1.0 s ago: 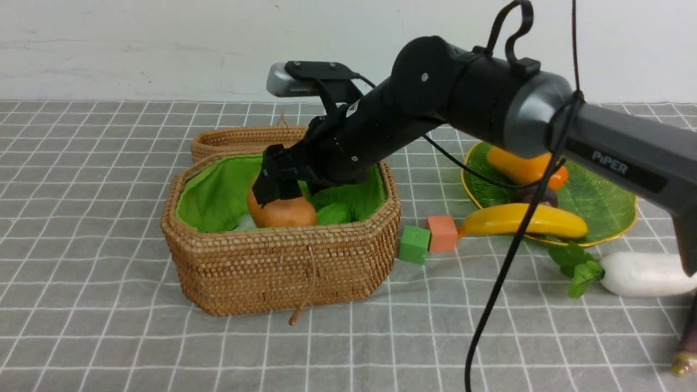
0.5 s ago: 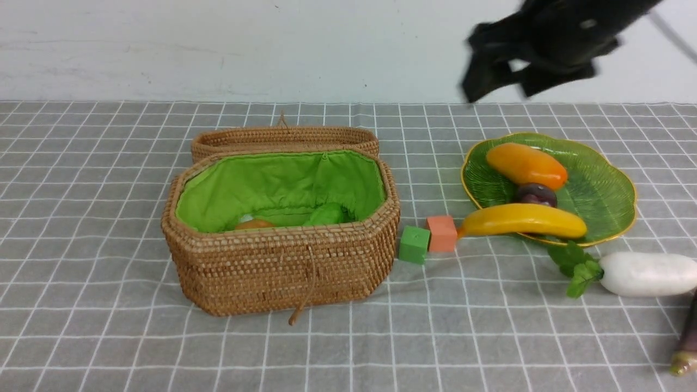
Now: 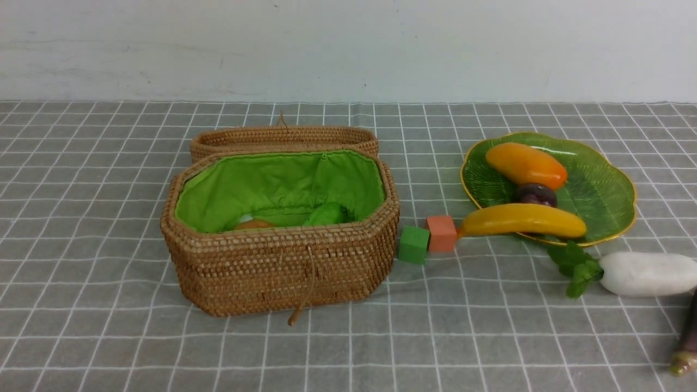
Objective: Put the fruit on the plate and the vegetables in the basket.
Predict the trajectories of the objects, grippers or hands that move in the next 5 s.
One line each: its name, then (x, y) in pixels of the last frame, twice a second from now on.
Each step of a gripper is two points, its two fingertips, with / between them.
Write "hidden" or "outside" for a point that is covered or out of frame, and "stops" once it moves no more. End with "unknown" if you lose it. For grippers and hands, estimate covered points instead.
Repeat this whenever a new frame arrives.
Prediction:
purple eggplant: (693, 332) (623, 245) (553, 158) (484, 71) (415, 121) (347, 172) (293, 212) stops
white radish with green leaves: (638, 273) (638, 273) (638, 273) (638, 273) (638, 273) (638, 273) (638, 274) (638, 275) (649, 280) (605, 221) (403, 152)
robot's right gripper: outside (691, 325)/outside outside (466, 95)/(491, 84) (307, 173)/(317, 150) (314, 178)/(346, 140) (640, 142)/(695, 172) (651, 234)/(680, 279) (637, 265)/(662, 303) (647, 150)/(687, 178) (338, 82)/(376, 72)

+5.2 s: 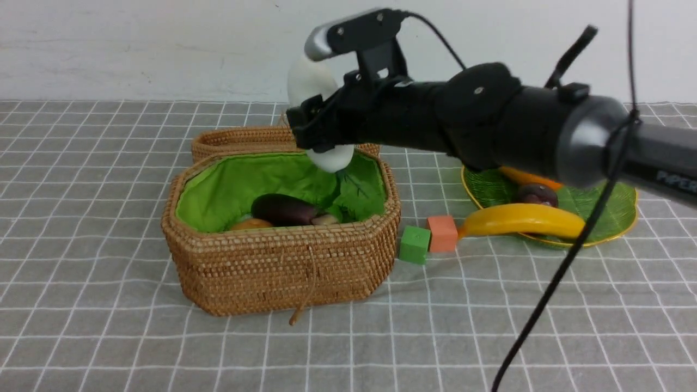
white radish with green leaves: (322, 124) (311, 181) stops
robot's right gripper: (294, 118)/(330, 102) (258, 162)/(298, 137) (470, 202)/(480, 197) (573, 210)/(573, 210) (588, 176)/(588, 176) outside outside outside stops

